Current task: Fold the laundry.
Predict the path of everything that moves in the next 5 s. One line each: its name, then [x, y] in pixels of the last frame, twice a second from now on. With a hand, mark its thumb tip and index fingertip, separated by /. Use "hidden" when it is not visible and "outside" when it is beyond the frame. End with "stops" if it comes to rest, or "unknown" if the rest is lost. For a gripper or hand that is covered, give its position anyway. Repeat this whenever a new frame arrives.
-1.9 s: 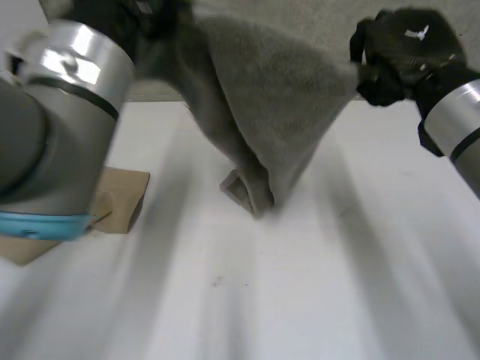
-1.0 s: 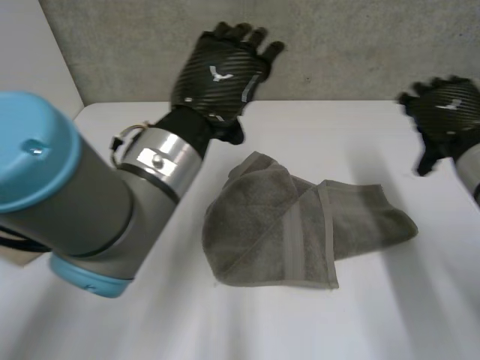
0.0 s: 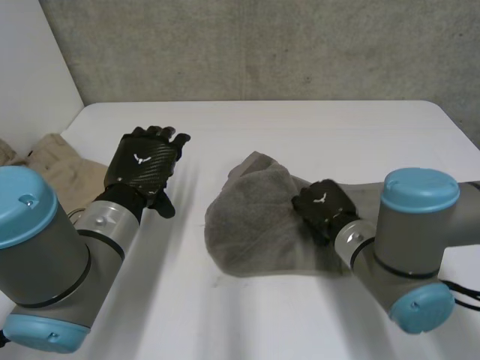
grey towel: [294, 219] [294, 211] [297, 210] [309, 187] [307, 177] [310, 169] [293, 208] [284, 222] [282, 213] [282, 206] [284, 190]
left robot hand: [170, 214]/[187, 138] [173, 221]/[190, 148] [175, 221]/[194, 150] [201, 220]/[223, 159] [232, 222]/[243, 187] [202, 170]/[207, 145] [180, 188]/[191, 159] [181, 207]/[194, 178] [176, 207]/[189, 180] [173, 206]/[186, 180] [164, 195]/[176, 169]
right robot hand: [321, 241]/[296, 204] [336, 240]/[313, 194] [311, 232]/[290, 196] [324, 151]/[307, 127] [332, 129]/[314, 101] [363, 120]/[346, 95] [375, 182]/[353, 146] [377, 245]/[350, 197] [362, 241]/[340, 194] [351, 213]/[334, 179] [358, 165]/[346, 141]

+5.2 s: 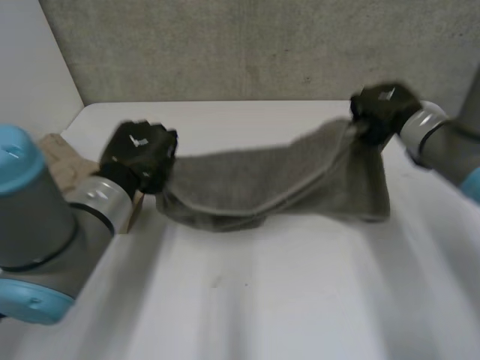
grey towel: [285, 180] [300, 209] [217, 94] [192, 129] [181, 133] [205, 139] [252, 123] [263, 26] [251, 192] [253, 205] [253, 205]
left robot hand: [158, 187]/[170, 162] [129, 180]/[144, 151] outside [126, 105]/[139, 72] [124, 71]/[139, 41] [103, 73]/[114, 45] [83, 126]/[89, 96] outside [151, 209]/[161, 184] [120, 244]/[143, 196] [133, 277]/[158, 229]
right robot hand: [365, 139]/[355, 119] [407, 164]/[385, 142] [457, 19]/[437, 1] [359, 157]/[342, 108] [281, 218]/[273, 171] [335, 176]/[333, 154] [439, 119]/[427, 99] outside [365, 221]/[349, 201] [410, 234]/[396, 213] [408, 236]/[394, 215]

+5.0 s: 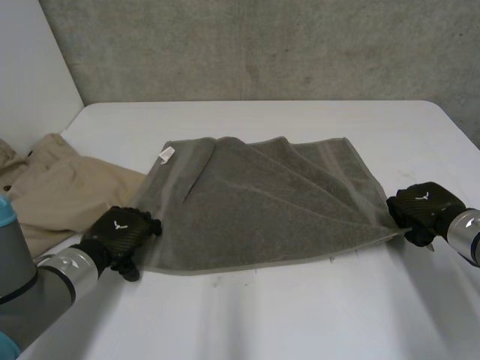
grey towel: [253, 205] [253, 205] [255, 204] [268, 228] [279, 230] [278, 224] [274, 219] [270, 214] [317, 220] [324, 224] [291, 224]
left robot hand: [133, 277]/[158, 229] [123, 265]/[145, 220] [116, 245]/[133, 218] [97, 276]/[114, 249] [113, 242]/[128, 218] [121, 232]/[136, 197] [125, 233]/[142, 184] [128, 234]/[147, 171] [128, 234]/[147, 170] [159, 229]/[181, 164] [209, 223]/[235, 158]
right robot hand: [408, 236]/[394, 215] [406, 237]/[392, 217] [405, 238]/[391, 218] [450, 264]/[431, 242] [432, 226]/[409, 206] [425, 220]/[405, 199] [426, 226]/[409, 204] [427, 232]/[414, 209] [449, 196]/[433, 165] [413, 202]/[391, 158] [345, 249]/[317, 191]

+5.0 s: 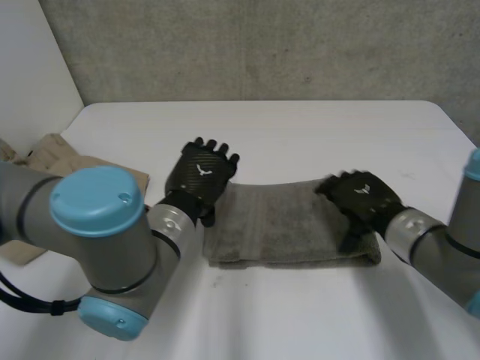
grey towel: [291, 224] [275, 227] [260, 227] [261, 230] [259, 230] [255, 230] [254, 229] [309, 198] [402, 170] [445, 167] [451, 169]
left robot hand: [209, 223]/[235, 158] [183, 209]/[205, 139] [207, 211]/[223, 141] [208, 241]/[227, 179] [220, 235]/[246, 168] [234, 219]/[270, 145] [246, 209]/[288, 128] [242, 211]/[283, 132] [240, 210]/[277, 133] [232, 207]/[266, 131] [219, 204]/[250, 127]
right robot hand: [345, 249]/[317, 191] [309, 214]/[282, 174] [299, 219]/[274, 157] [307, 244]/[283, 189] [302, 256]/[282, 202] [295, 264]/[280, 212] [292, 259]/[283, 215] [352, 192]/[343, 167] outside outside outside

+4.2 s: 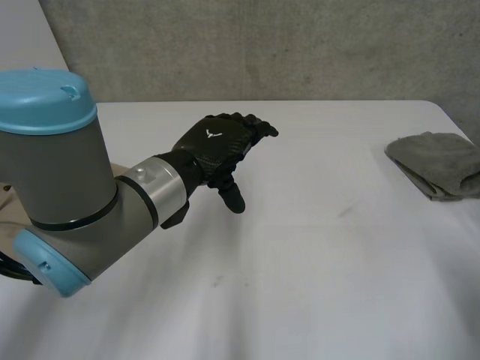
grey towel: [441, 165] [447, 168] [453, 171] [459, 173] [459, 173] [459, 173] [459, 173] [459, 173] [459, 173] hidden hidden
khaki shorts: [54, 196] [54, 196] [54, 196] [54, 196] [53, 196] [58, 188] [123, 193] [197, 220] [197, 220] [213, 221] [226, 226]
left robot hand: [239, 209]/[275, 133] [227, 206]/[259, 129] [214, 202]/[244, 125] [202, 199]/[228, 121] [113, 190]/[127, 145] [50, 167]/[56, 146] [99, 159]/[108, 116] [135, 204]/[148, 139] [117, 257]/[124, 220] [139, 233]/[147, 207] [145, 227]/[157, 198]
right robot hand: outside outside outside outside outside [307, 272]/[268, 209] [328, 233]/[295, 169] [333, 203]/[304, 140] [283, 235]/[243, 187] [287, 244]/[262, 216] [287, 239]/[272, 224]

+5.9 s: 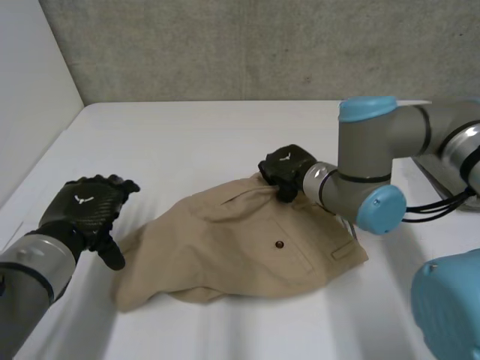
khaki shorts: [240, 245] [258, 213] [252, 87] [240, 176] [250, 239] [253, 264] [253, 264] [254, 261] [254, 253] [249, 250] [247, 250]
left robot hand: [119, 265]/[137, 189] [145, 257]/[153, 233] outside [151, 198]/[164, 169] [176, 211]/[206, 164] [214, 220]/[245, 184] [215, 216]/[249, 181] [206, 205]/[240, 168] [196, 187]/[212, 165] [162, 206]/[176, 182] [145, 218]/[163, 182]
right robot hand: [281, 196]/[265, 177] [326, 203]/[311, 185] outside [328, 188]/[312, 167] [351, 274]/[329, 253] [359, 309]/[334, 287] [359, 306]/[334, 284] [359, 302]/[334, 280] [362, 297]/[337, 276] stops

